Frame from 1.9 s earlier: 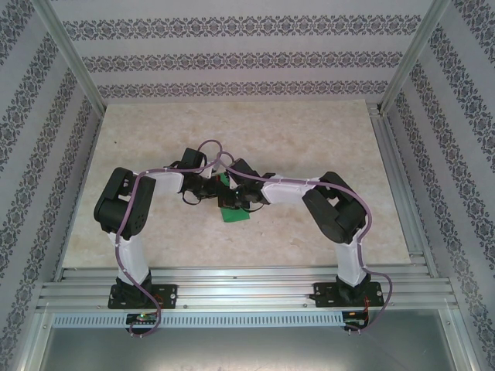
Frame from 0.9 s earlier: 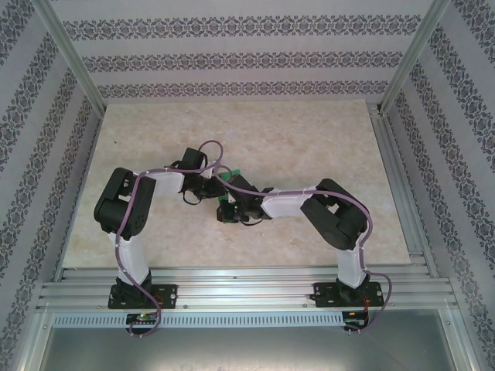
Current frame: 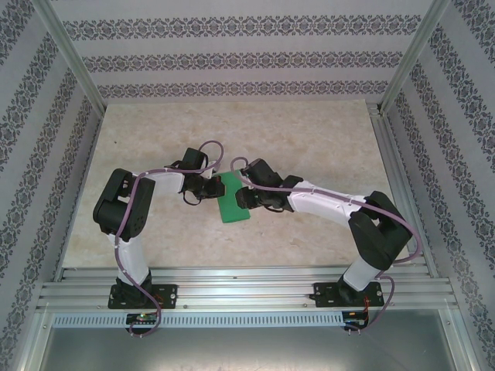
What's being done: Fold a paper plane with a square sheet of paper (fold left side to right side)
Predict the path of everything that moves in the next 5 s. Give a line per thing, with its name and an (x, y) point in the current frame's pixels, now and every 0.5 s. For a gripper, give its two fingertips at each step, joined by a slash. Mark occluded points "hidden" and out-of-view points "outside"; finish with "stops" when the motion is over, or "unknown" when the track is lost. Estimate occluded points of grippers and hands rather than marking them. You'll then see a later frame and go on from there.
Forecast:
robot's left gripper: (224, 195)/(224, 195) (224, 195)/(224, 195) (223, 195)/(223, 195) (223, 195)/(223, 195) (221, 192)/(224, 191) (220, 184)/(222, 183) (217, 175)/(219, 174) (202, 155)/(209, 153) (214, 196)/(217, 195) (225, 200)/(226, 200) (223, 200)/(225, 199)
robot's right gripper: (239, 200)/(248, 198) (226, 211)/(234, 203) (227, 214)/(234, 208) (229, 219)/(237, 213) (231, 220)/(237, 215) (232, 220)/(238, 215) (232, 220)/(238, 215) (234, 223)/(244, 213) (232, 206)/(239, 203) (226, 216)/(229, 216) (228, 220)/(231, 221)

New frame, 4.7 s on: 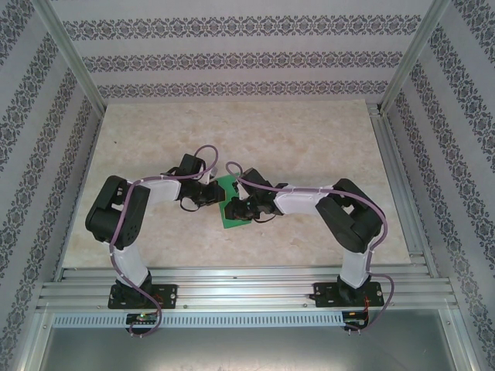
robot's left gripper: (224, 200)/(226, 199) (223, 196)/(225, 195) (222, 191)/(223, 191) (216, 181)/(217, 181) (212, 176)/(213, 175) (200, 169)/(204, 168) (221, 197)/(223, 197) (225, 199)/(227, 198) (226, 201)/(227, 200) (230, 205)/(232, 205) (229, 208)/(232, 208)
robot's right gripper: (225, 217)/(229, 218) (228, 220)/(231, 221) (228, 219)/(232, 220) (228, 219)/(232, 220) (227, 219)/(232, 220) (227, 187)/(231, 188) (221, 188)/(223, 189) (223, 191)/(225, 191) stops

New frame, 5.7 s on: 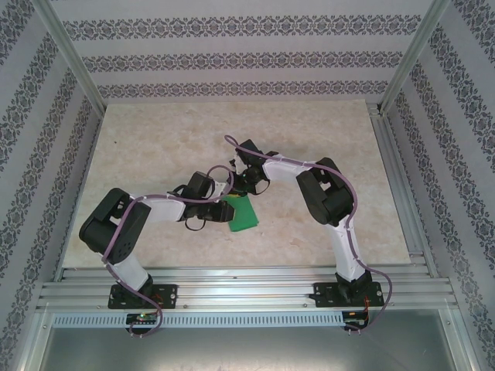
green paper sheet: (237, 205) (236, 203) (235, 203) (235, 202) (235, 202) (239, 200) (245, 195) stops
robot's left gripper: (232, 216)/(235, 217) (239, 230)/(242, 231) (232, 235)/(235, 236) (219, 206)/(228, 208) (216, 214)/(226, 213) (230, 205)/(235, 204) (227, 195)/(233, 194) (222, 192)/(230, 191) (218, 189)/(225, 188) (231, 200)/(233, 199) (239, 202)/(241, 201)
robot's right gripper: (225, 196)/(227, 196) (224, 194)/(227, 194) (223, 192)/(226, 193) (233, 176)/(242, 177) (251, 204)/(261, 207) (257, 208)/(268, 211) (257, 201)/(268, 204) (252, 205)/(263, 207) (250, 207)/(263, 210) (233, 184)/(237, 185) (229, 188)/(233, 190)

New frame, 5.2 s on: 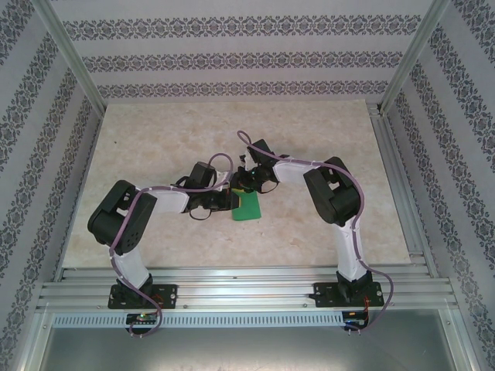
robot's left gripper: (240, 205)/(241, 205) (238, 210)/(239, 210) (237, 213)/(238, 213) (240, 224)/(241, 224) (240, 211)/(240, 211) (240, 213)/(240, 213) (239, 217)/(240, 218) (237, 229)/(238, 230) (235, 199)/(242, 203) (245, 208)/(248, 209) (243, 213)/(244, 213)
robot's right gripper: (230, 189)/(233, 190) (230, 189)/(233, 190) (231, 189)/(234, 190) (231, 189)/(233, 190) (231, 189)/(234, 190) (231, 189)/(234, 190) (231, 190)/(234, 191) (231, 190)/(234, 191) (245, 174)/(255, 176) (260, 207)/(270, 210) (256, 210)/(263, 212)

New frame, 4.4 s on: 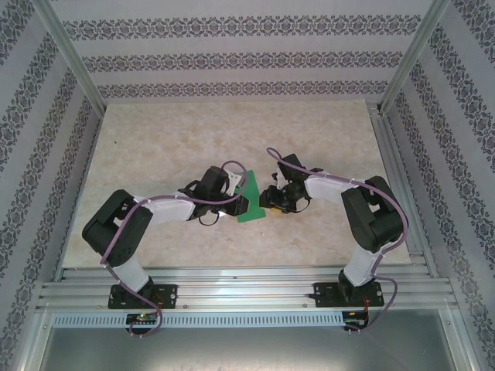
robot's left gripper: (245, 205)/(248, 206) (243, 213)/(245, 213) (243, 213)/(244, 213) (243, 213)/(244, 213) (240, 212)/(243, 213) (237, 212)/(245, 219) (247, 215)/(256, 224) (251, 214)/(254, 217) (248, 217)/(248, 217) (240, 207)/(240, 207) (237, 205)/(237, 205)
robot's right gripper: (261, 207)/(270, 210) (256, 210)/(264, 212) (255, 210)/(263, 212) (256, 209)/(261, 211) (256, 209)/(256, 209) (254, 210)/(254, 210) (253, 208)/(253, 208) (256, 208)/(257, 208) (254, 204)/(260, 207) (261, 195)/(268, 197) (249, 201)/(254, 202)

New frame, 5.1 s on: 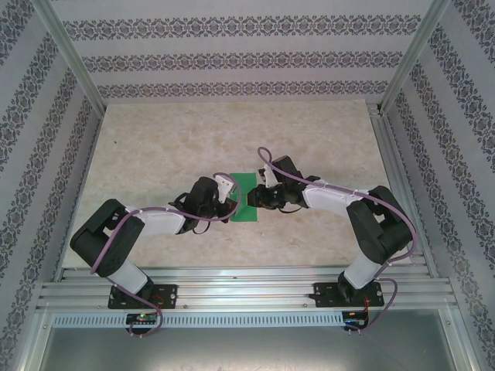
robot's right gripper: (247, 203)/(253, 204) (244, 201)/(248, 202) (240, 199)/(244, 200) (240, 201)/(243, 202) (240, 202)/(244, 203) (240, 202)/(244, 203) (241, 203)/(244, 204) (240, 202)/(244, 203) (234, 200)/(236, 201) stops

